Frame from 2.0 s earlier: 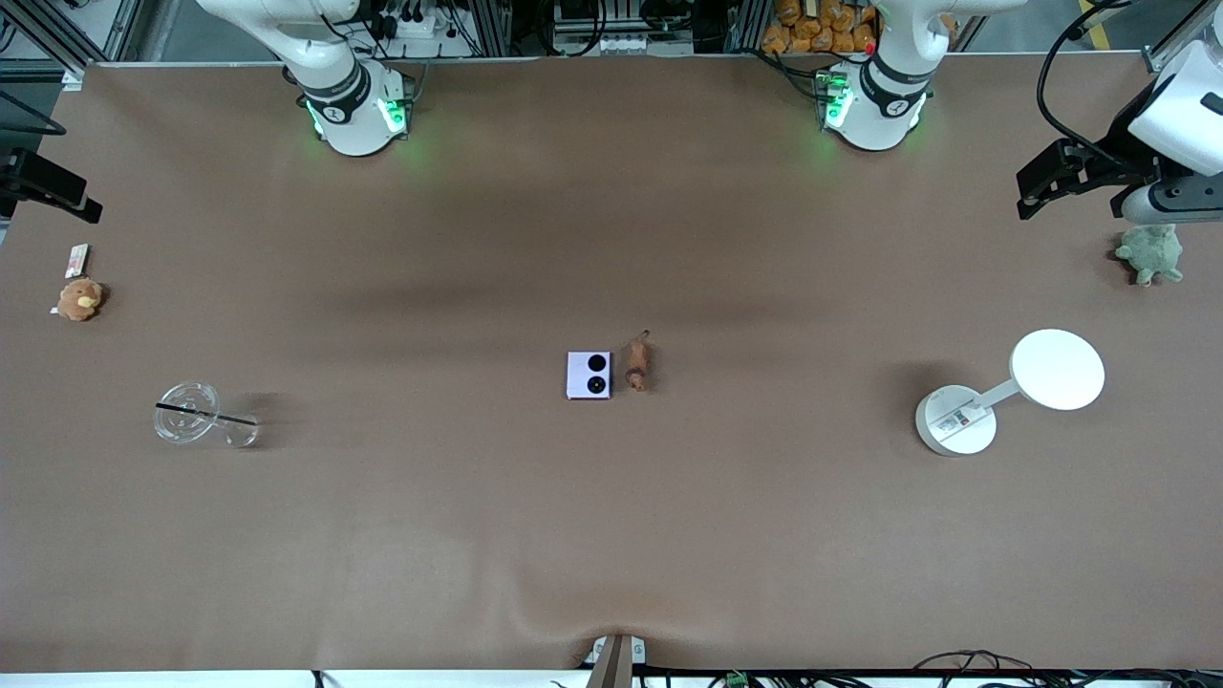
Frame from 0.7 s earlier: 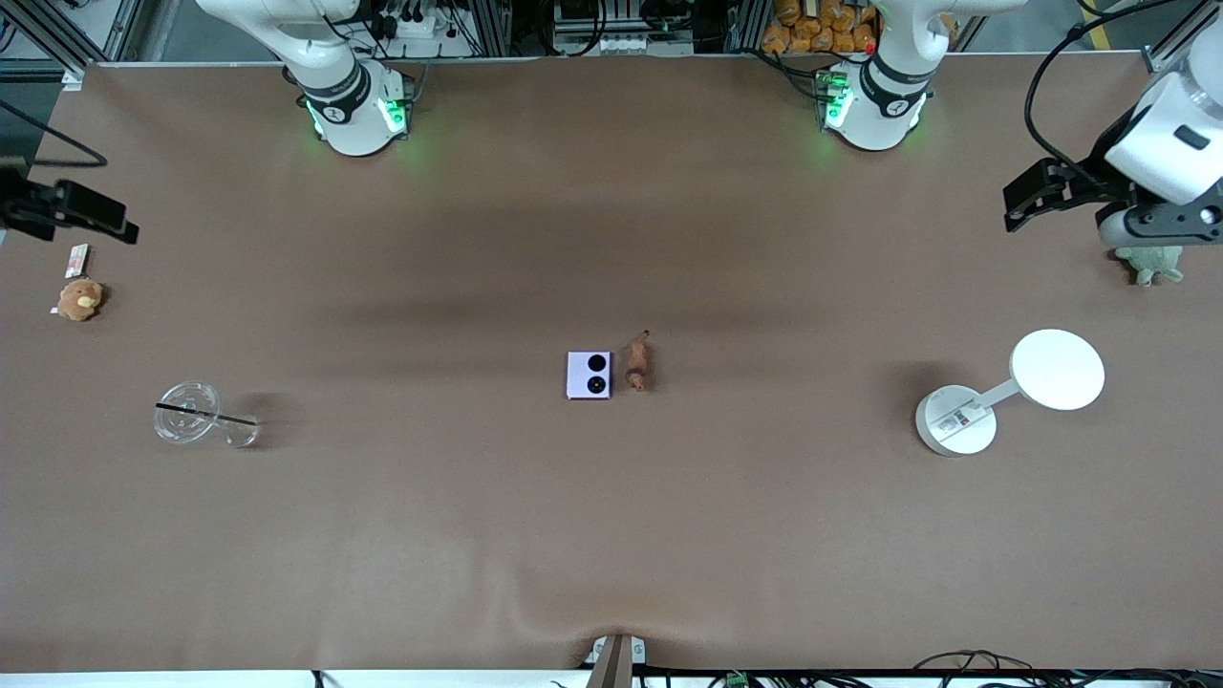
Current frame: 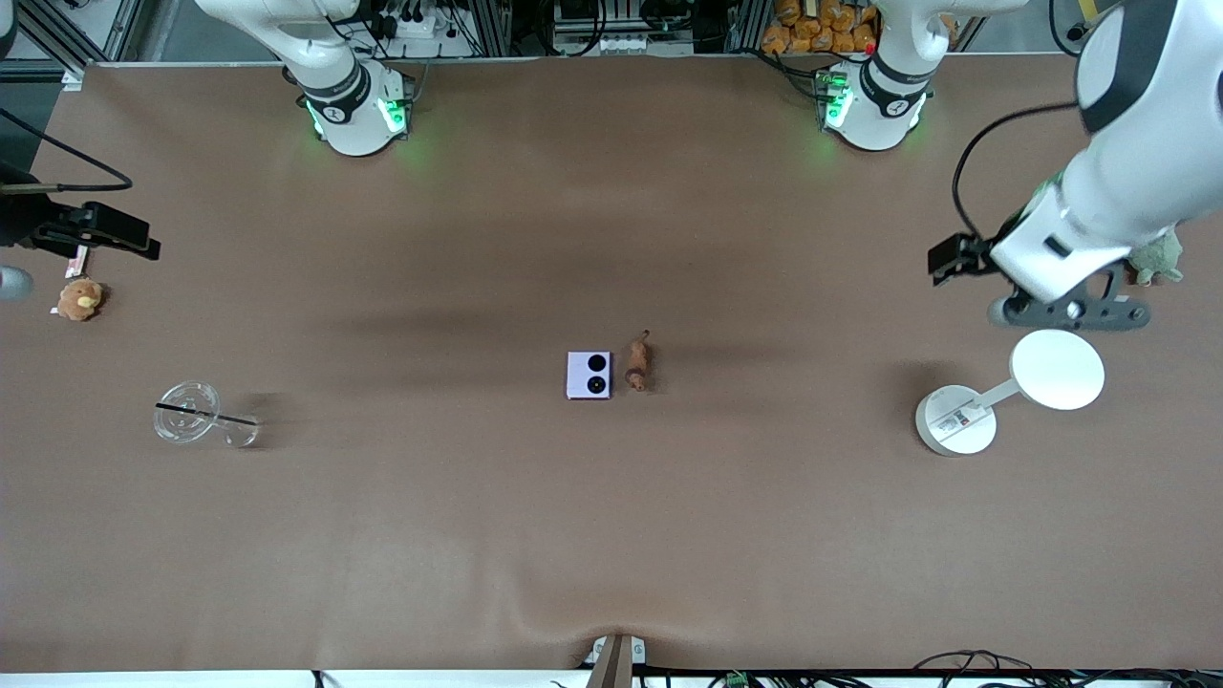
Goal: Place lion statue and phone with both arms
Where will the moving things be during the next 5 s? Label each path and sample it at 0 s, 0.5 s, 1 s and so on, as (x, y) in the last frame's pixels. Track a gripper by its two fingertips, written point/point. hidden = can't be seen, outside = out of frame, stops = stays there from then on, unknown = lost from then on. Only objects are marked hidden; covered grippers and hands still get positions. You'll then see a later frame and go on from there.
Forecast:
robot's left gripper: (937, 284)/(1012, 287) (888, 334)/(955, 340) (801, 368)/(861, 381) (746, 369)/(804, 378) (695, 379)/(749, 381) (625, 374)/(677, 370) (606, 382)/(656, 378) (621, 383)/(642, 382) (653, 399)/(674, 398) (713, 411)/(736, 409) (765, 431)/(788, 430)
robot's right gripper: (84, 252)/(158, 252) (142, 268)/(213, 263) (243, 327)/(309, 314) (315, 383)/(374, 372) (321, 393)/(378, 385) (268, 357)/(324, 354) (256, 343)/(310, 342) (283, 338)/(337, 334) (356, 367)/(412, 360) (460, 395)/(513, 393) (514, 384)/(565, 378)

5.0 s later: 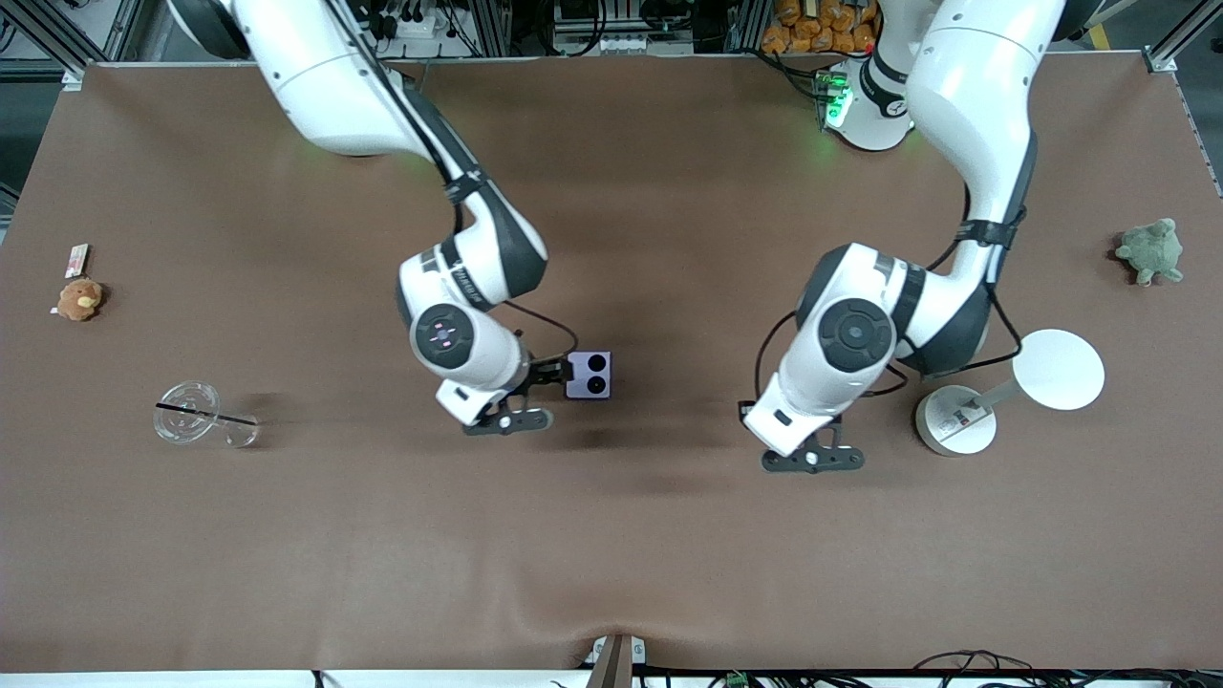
brown lion statue: hidden hidden (828, 411) (866, 418) (880, 417) (894, 415) stops
lavender flip phone: (589, 375) (589, 375) (589, 375) (589, 375) (581, 384) (573, 394) (504, 413) (380, 424) (328, 416) stops
robot's left gripper: (762, 430)/(786, 429) (799, 439)/(822, 438) (810, 443)/(833, 442) (845, 446)/(867, 447) (866, 440)/(887, 442) (884, 435)/(905, 438) (886, 433)/(907, 435) (886, 433)/(909, 435) (876, 434)/(929, 440) (873, 417)/(933, 428) (920, 395)/(991, 405)
robot's right gripper: (511, 385)/(562, 379) (547, 380)/(596, 374) (564, 378)/(612, 371) (569, 374)/(617, 370) (570, 377)/(615, 375) (568, 383)/(609, 383) (486, 412)/(531, 417) (352, 430)/(399, 435) (299, 414)/(343, 418) stops

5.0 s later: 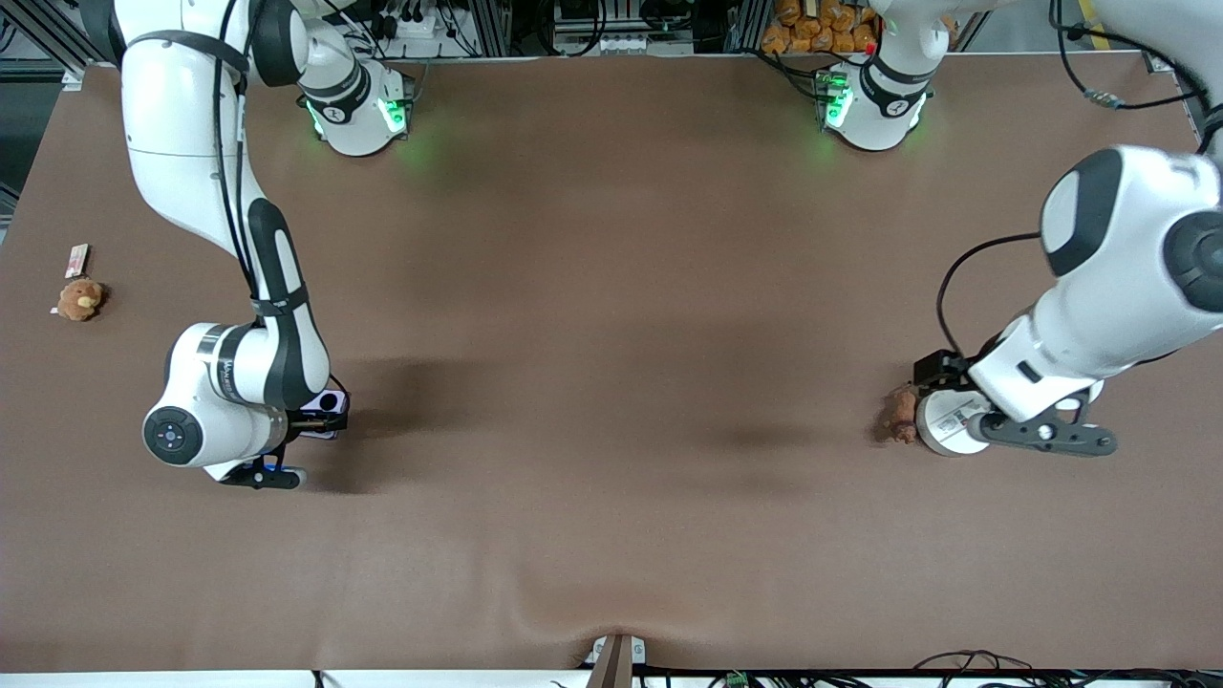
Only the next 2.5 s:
robot's left gripper: (924, 393)/(996, 403) (978, 342)/(1059, 349) (1026, 290)/(1113, 293) (1030, 229)/(1114, 230) (1040, 213)/(1123, 212) (1038, 209)/(1121, 208)
robot's right gripper: (290, 415)/(339, 418) (244, 445)/(301, 447) (185, 406)/(251, 404) (90, 297)/(166, 291) (74, 221)/(149, 222) (78, 213)/(152, 217)

